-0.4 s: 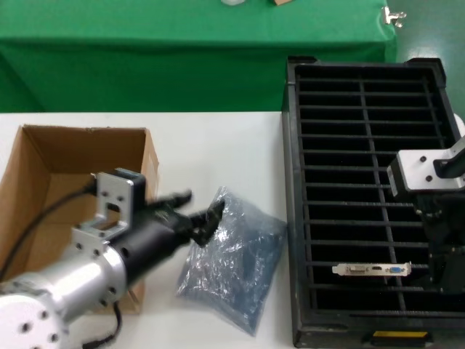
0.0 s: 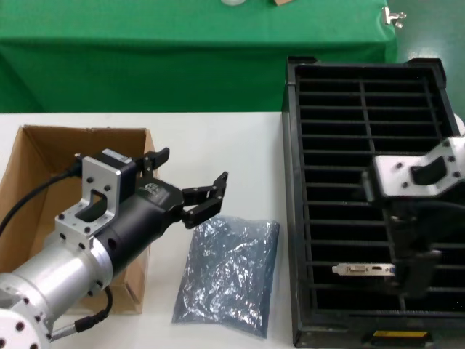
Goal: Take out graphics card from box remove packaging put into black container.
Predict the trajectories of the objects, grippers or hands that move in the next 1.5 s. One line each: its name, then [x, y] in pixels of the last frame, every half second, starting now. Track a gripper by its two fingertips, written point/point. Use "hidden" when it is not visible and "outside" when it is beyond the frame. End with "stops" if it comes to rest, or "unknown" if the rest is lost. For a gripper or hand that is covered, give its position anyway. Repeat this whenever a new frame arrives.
robot's left gripper: [176, 156]/[216, 173] [165, 149]/[231, 179] [144, 151]/[220, 180] [112, 164]/[190, 185]
robot's right gripper: [381, 288]/[360, 201] [265, 288]/[257, 198] [191, 250]/[211, 159] [203, 190]/[256, 120]

